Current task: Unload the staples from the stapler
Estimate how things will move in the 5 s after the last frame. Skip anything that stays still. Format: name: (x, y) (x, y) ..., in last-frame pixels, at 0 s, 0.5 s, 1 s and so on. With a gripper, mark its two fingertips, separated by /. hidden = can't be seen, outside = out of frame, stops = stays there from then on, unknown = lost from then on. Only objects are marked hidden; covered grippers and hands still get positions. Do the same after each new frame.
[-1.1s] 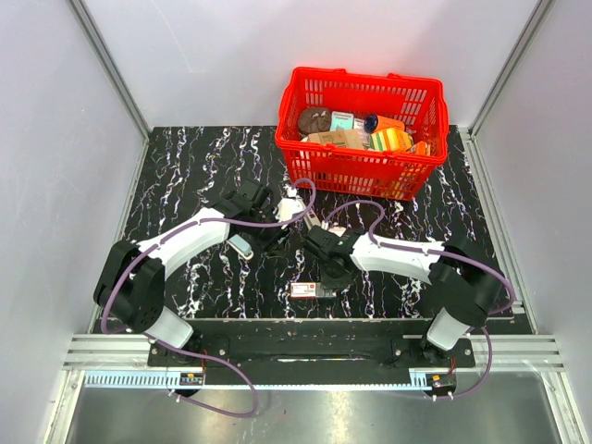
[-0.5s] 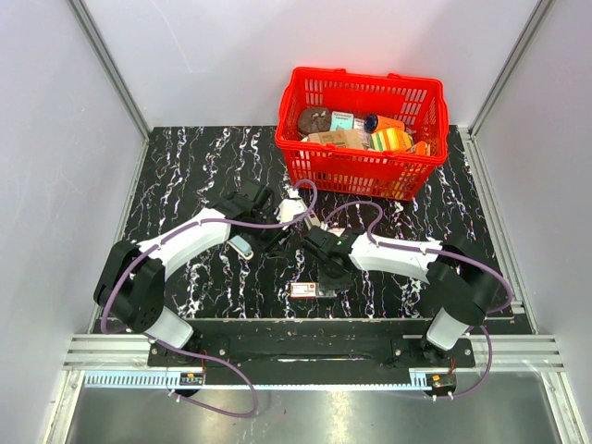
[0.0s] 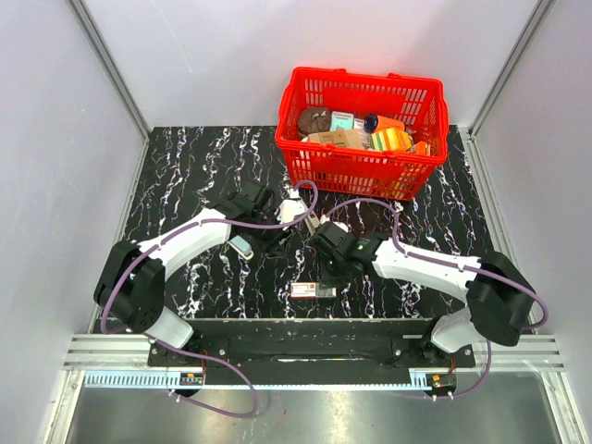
left gripper: (268, 256)/(284, 253) (268, 256)/(284, 253) (268, 256)/(284, 253) (268, 257)/(283, 253) (266, 269)/(281, 267) (270, 281)/(284, 278) (279, 285)/(289, 280) (285, 286)/(293, 282) (284, 286)/(292, 282) (281, 285)/(290, 281) (284, 286)/(294, 283)
right gripper: (324, 284)/(330, 285) (319, 300)/(323, 294) (320, 301)/(323, 294) (320, 299)/(322, 291) (334, 285)/(338, 279) (337, 283)/(339, 277) (335, 285)/(336, 280) (333, 286)/(334, 282) (326, 288)/(328, 283) (317, 290)/(320, 285) (324, 291)/(326, 286)

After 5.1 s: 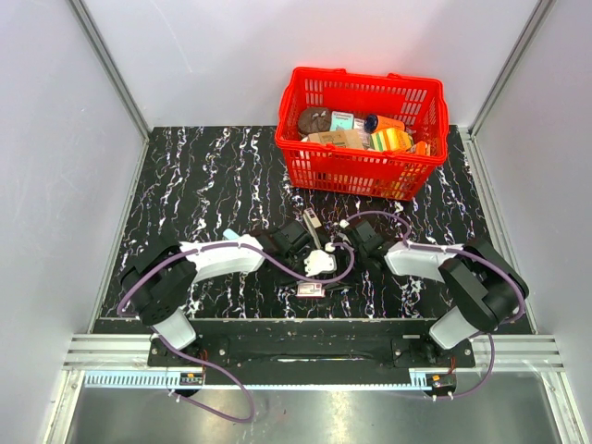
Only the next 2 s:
small white and red staple box: (311, 290) (306, 290) hidden hidden (300, 277)
left gripper: (284, 286)/(295, 283) (284, 280)/(297, 278) (297, 298)/(310, 290) (305, 297)/(316, 288) (286, 272)/(299, 267)
right gripper: (326, 291)/(327, 286) (322, 290)/(324, 285) (325, 277)/(327, 267) (328, 277)/(329, 266) (346, 291)/(330, 285)

